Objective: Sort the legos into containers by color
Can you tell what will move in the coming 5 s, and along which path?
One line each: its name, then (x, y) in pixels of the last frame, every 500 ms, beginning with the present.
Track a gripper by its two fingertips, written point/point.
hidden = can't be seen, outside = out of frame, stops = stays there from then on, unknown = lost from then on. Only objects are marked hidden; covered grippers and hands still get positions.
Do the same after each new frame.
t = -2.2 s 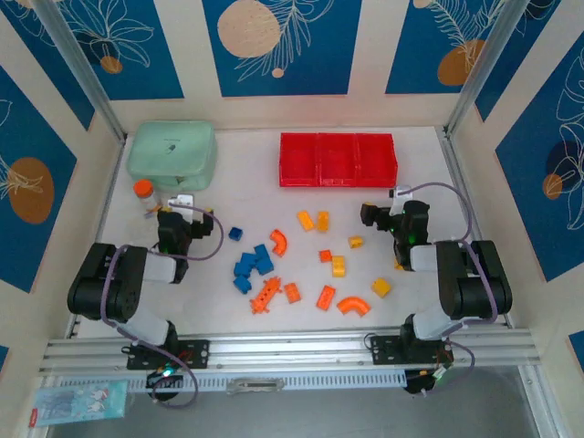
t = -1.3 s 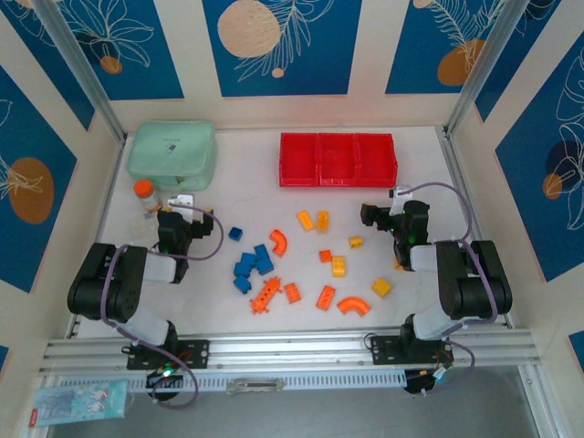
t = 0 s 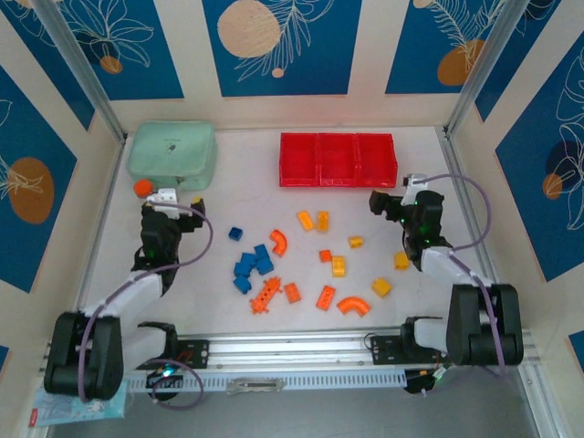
long yellow lego brick: (323, 221) (323, 221) (323, 221) (323, 221) hidden hidden (324, 219) (326, 217) hidden (300, 162) hidden
robot's left gripper: (160, 200)/(193, 198) (165, 215)/(193, 204) (178, 224)/(204, 212) (217, 240)/(245, 237) (241, 242)/(269, 242) (243, 237)/(272, 236) (244, 236)/(274, 234) (244, 233)/(274, 231) (232, 219)/(262, 214) (229, 215)/(258, 209) (234, 218)/(262, 212)
robot's right gripper: (379, 193)/(409, 195) (390, 199)/(413, 215) (362, 209)/(387, 222) (336, 232)/(366, 237) (322, 239)/(350, 240) (318, 222)/(338, 221) (322, 219)/(334, 218) (321, 209)/(329, 208) (304, 161)/(312, 160) (295, 155)/(308, 153) (297, 171)/(316, 168)

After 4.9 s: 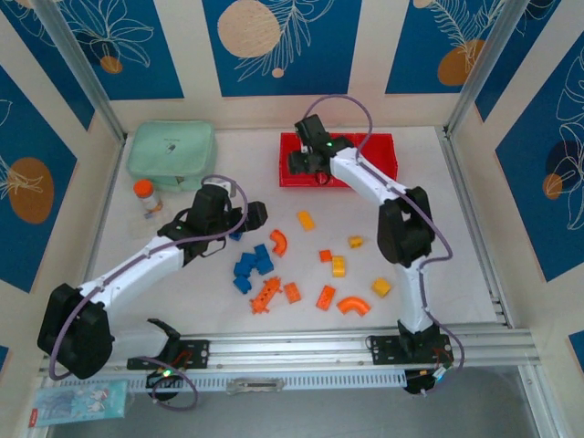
long yellow lego brick: (306, 220) (306, 220) hidden hidden hidden hidden hidden (291, 171) stops
robot's left gripper: (233, 216)/(261, 210) (240, 236)/(267, 232) (240, 241)/(268, 236) (236, 241)/(265, 235) (236, 240)/(264, 235) (233, 225)/(262, 221) (230, 223)/(259, 217) (233, 220)/(262, 215) (246, 239)/(274, 237) (258, 245)/(285, 243) (260, 247)/(288, 245)
robot's right gripper: (296, 166)/(314, 163) (300, 216)/(320, 212) (303, 230)/(321, 224) (304, 227)/(316, 222) (305, 223)/(313, 220) (296, 167)/(303, 166) (293, 161)/(306, 158) (296, 170)/(314, 166) (326, 206)/(348, 205) (348, 233)/(371, 235) (345, 241)/(363, 242)

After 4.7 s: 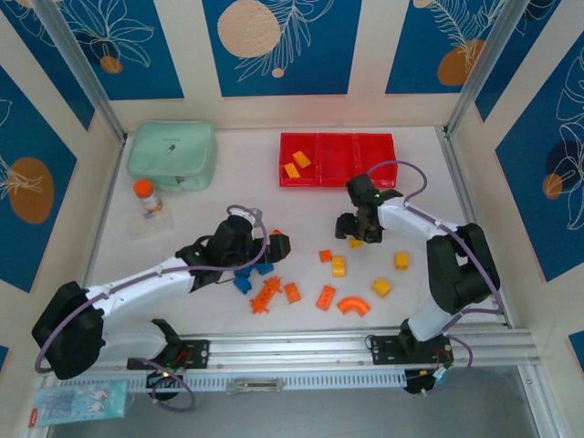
small yellow lego brick: (356, 242) (353, 242) (341, 228) (324, 204) (307, 177) (303, 171) stops
robot's left gripper: (259, 245)/(287, 243) (260, 247)/(288, 245) (259, 246)/(287, 243) (245, 229)/(273, 225) (236, 225)/(264, 220) (241, 227)/(268, 222) (254, 249)/(280, 247) (262, 256)/(288, 254) (263, 256)/(290, 254) (262, 255)/(288, 253) (243, 235)/(272, 234)
robot's right gripper: (345, 235)/(367, 237) (347, 242)/(361, 242) (342, 234)/(351, 233) (307, 184)/(316, 183) (292, 159)/(308, 158) (297, 175)/(318, 173) (323, 223)/(348, 222) (333, 267)/(354, 268) (333, 270)/(347, 271) (336, 264)/(345, 263) (315, 204)/(324, 204)

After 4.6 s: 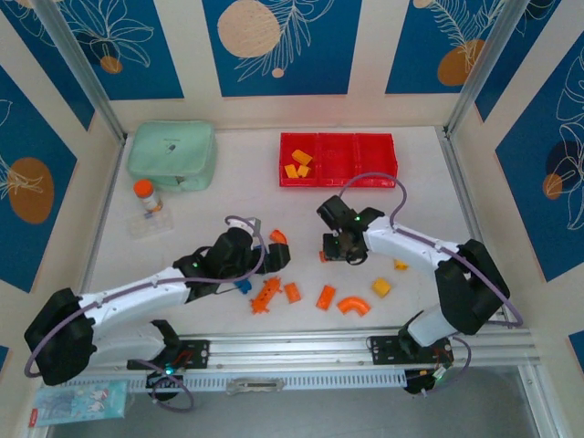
square yellow lego brick: (381, 287) (381, 287) (381, 287) (381, 287) (381, 287) (381, 287) (381, 287) (380, 287) (376, 284) (369, 259) hidden
robot's left gripper: (259, 253)/(286, 251) (237, 232)/(266, 230) (235, 222)/(263, 217) (240, 221)/(267, 217) (258, 242)/(284, 242) (266, 254)/(292, 255) (272, 257)/(298, 260) (272, 256)/(298, 259) (273, 256)/(299, 258) (266, 248)/(292, 250) (240, 231)/(268, 227)
robot's right gripper: (333, 254)/(343, 254) (309, 194)/(319, 193) (294, 155)/(309, 154) (296, 171)/(315, 170) (323, 212)/(347, 213) (354, 261)/(383, 269) (368, 285)/(397, 298) (369, 279)/(389, 291) (372, 279)/(383, 285) (363, 254)/(374, 259) (320, 195)/(332, 198)

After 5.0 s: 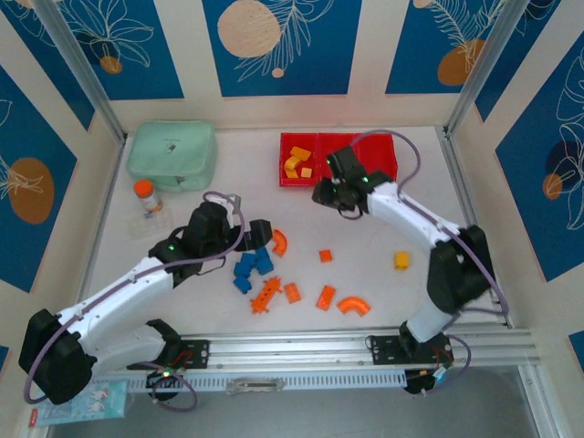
square yellow lego brick: (401, 261) (401, 261) (401, 261) (401, 261) (401, 261) (401, 261) (392, 261) (385, 260) (370, 248) (328, 200) (292, 163)
robot's left gripper: (241, 231)/(268, 227) (231, 218)/(259, 212) (234, 216)/(262, 211) (256, 231)/(283, 231) (280, 245)/(307, 247) (289, 251)/(315, 252) (288, 250)/(314, 252) (284, 249)/(312, 252) (280, 245)/(308, 248) (248, 227)/(277, 226) (237, 221)/(265, 217)
robot's right gripper: (321, 196)/(332, 199) (293, 151)/(304, 152) (299, 156)/(320, 158) (347, 196)/(371, 204) (396, 224)/(418, 242) (395, 234)/(415, 254) (380, 247)/(398, 260) (375, 256)/(389, 264) (371, 251)/(380, 255) (321, 199)/(330, 200) (292, 154)/(301, 154)

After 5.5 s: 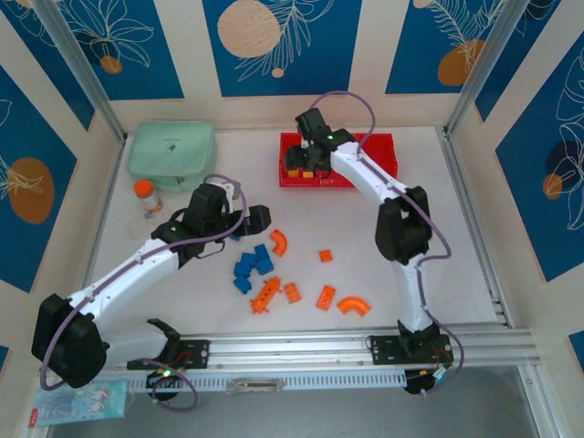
small orange lego brick: (326, 255) (326, 255) (326, 255) hidden hidden hidden hidden hidden (332, 172) stops
robot's left gripper: (238, 219)/(266, 215) (244, 238)/(270, 234) (254, 245)/(281, 242) (254, 244)/(281, 242) (254, 244)/(281, 242) (253, 236)/(281, 235) (247, 222)/(274, 218) (248, 215)/(274, 210) (246, 215)/(271, 210) (253, 241)/(279, 240) (257, 255)/(284, 254)
robot's right gripper: (293, 163)/(313, 162) (316, 217)/(338, 216) (319, 251)/(340, 249) (320, 258)/(337, 255) (324, 254)/(333, 253) (327, 225)/(335, 225) (333, 173)/(340, 173) (330, 155)/(345, 156) (326, 175)/(346, 176) (331, 246)/(354, 246) (326, 283)/(349, 283)

